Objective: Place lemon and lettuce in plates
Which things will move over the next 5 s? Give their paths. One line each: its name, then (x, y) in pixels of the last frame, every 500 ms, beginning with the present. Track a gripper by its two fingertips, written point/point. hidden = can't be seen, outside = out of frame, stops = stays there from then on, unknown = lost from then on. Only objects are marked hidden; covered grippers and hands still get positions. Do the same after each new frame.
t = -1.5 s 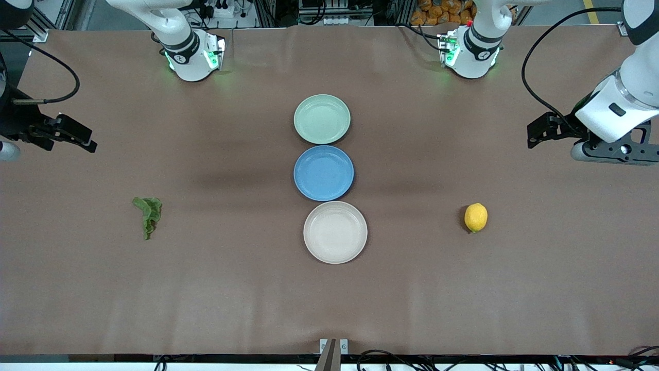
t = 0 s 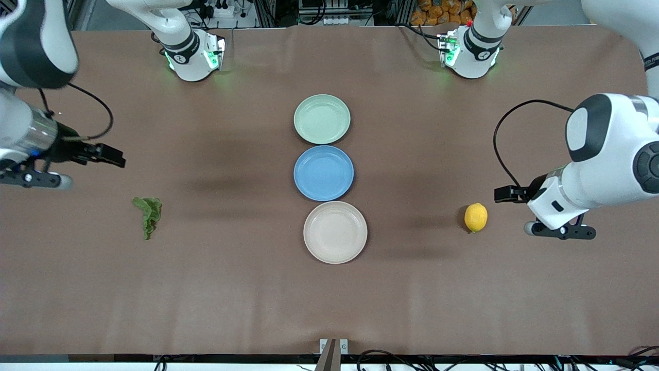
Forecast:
yellow lemon: (476, 217) (476, 217) (476, 217) (476, 217) (475, 215) (473, 214) (458, 219) (410, 218) (368, 223) (353, 224) (352, 224)
green lettuce leaf: (148, 215) (148, 215) (148, 215) (148, 215) (147, 218) (141, 222) (134, 203) (143, 173) (210, 149) (272, 121) (304, 112)
robot's left gripper: (497, 200)/(532, 202) (483, 218)/(515, 221) (467, 221)/(497, 225) (460, 221)/(488, 226) (458, 215)/(486, 220) (462, 215)/(482, 219) (448, 223)/(468, 223) (403, 223)/(423, 218) (358, 228)/(377, 221) (335, 222)/(354, 215) (337, 231)/(362, 221)
robot's right gripper: (89, 162)/(123, 164) (121, 185)/(152, 185) (133, 206)/(161, 204) (129, 212)/(152, 210) (140, 213)/(145, 213) (137, 211)/(138, 211) (128, 192)/(129, 192) (141, 164)/(141, 164) (209, 136)/(210, 136) (274, 104)/(275, 104) (311, 92)/(311, 92)

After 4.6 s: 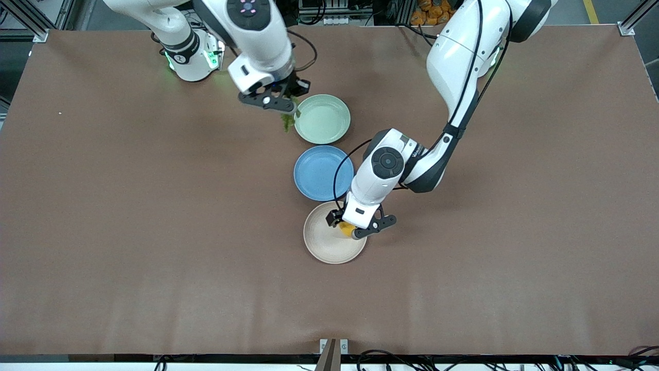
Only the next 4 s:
green lettuce leaf: (289, 113) (310, 111) (315, 120) (319, 121) (319, 119) stops
robot's left gripper: (333, 224)/(356, 215) (349, 238)/(373, 226) (414, 252)/(440, 238) (460, 239)/(489, 230) (474, 210)/(505, 208) (519, 188)/(556, 187) (533, 169)/(572, 168) (529, 160)/(570, 160) (530, 158)/(570, 158)
robot's right gripper: (289, 97)/(289, 97) (313, 95)/(313, 95) (317, 110)/(317, 110) (321, 109)/(323, 110) (314, 115)/(333, 122) (294, 112)/(323, 120) (250, 102)/(284, 112) (166, 105)/(206, 111) (86, 123)/(128, 125)

